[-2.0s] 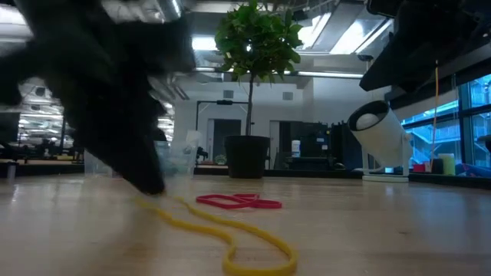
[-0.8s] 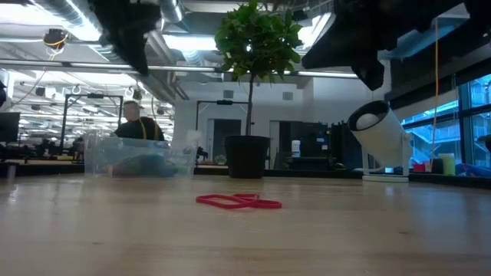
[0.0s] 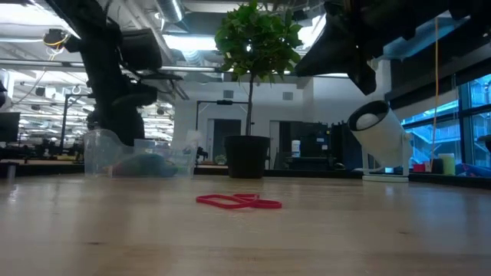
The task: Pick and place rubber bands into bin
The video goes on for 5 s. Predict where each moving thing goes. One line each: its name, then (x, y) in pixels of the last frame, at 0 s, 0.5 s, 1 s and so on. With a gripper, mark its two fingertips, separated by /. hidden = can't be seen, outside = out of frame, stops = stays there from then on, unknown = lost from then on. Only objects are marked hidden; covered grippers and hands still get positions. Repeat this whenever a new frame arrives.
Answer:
red rubber band: (239, 201) (239, 201) (239, 201) (239, 201) (239, 201) (239, 201) (239, 201) (239, 201) (239, 201) (237, 194) (235, 189)
robot's left gripper: (130, 152)/(132, 151) (147, 122)/(153, 118) (142, 89)/(143, 86) (125, 61)/(125, 61) (114, 56)/(114, 55) (109, 46)/(109, 46) (115, 52)/(115, 52) stops
robot's right gripper: (295, 72)/(296, 74) (295, 72)/(296, 74) (296, 73)/(296, 75) (291, 73)/(292, 74) (284, 69)/(285, 71) (280, 60)/(280, 60) (278, 54)/(278, 55) (268, 91)/(268, 91) (266, 146)/(266, 148) (244, 226)/(244, 223) (206, 135)/(206, 135)

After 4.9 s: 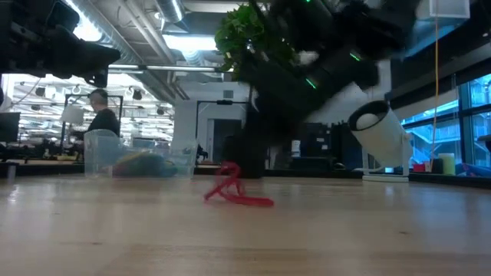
red rubber band: (236, 188) (232, 192) (232, 192) (208, 147) (184, 102) (172, 100) (166, 125) (161, 150) (155, 158) stops
robot's right gripper: (218, 166)/(218, 166) (202, 115)/(203, 115) (233, 153)/(234, 154) (225, 214)/(226, 214) (189, 115)/(189, 115) (180, 82)/(180, 82) (164, 104)/(165, 104) (166, 110)/(173, 113) (154, 102)/(162, 108) (145, 112)/(145, 113) (155, 97)/(155, 97)

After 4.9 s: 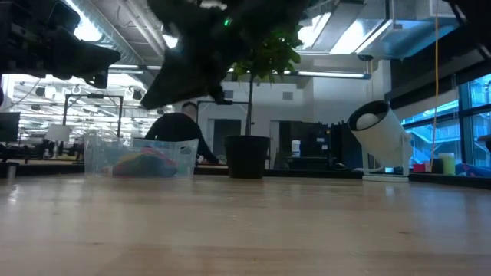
robot's right gripper: (143, 108)/(143, 108) (207, 75)/(207, 75) (338, 93)/(338, 93) (392, 78)/(391, 78) (406, 46)/(405, 46) (393, 63)/(393, 63) stops

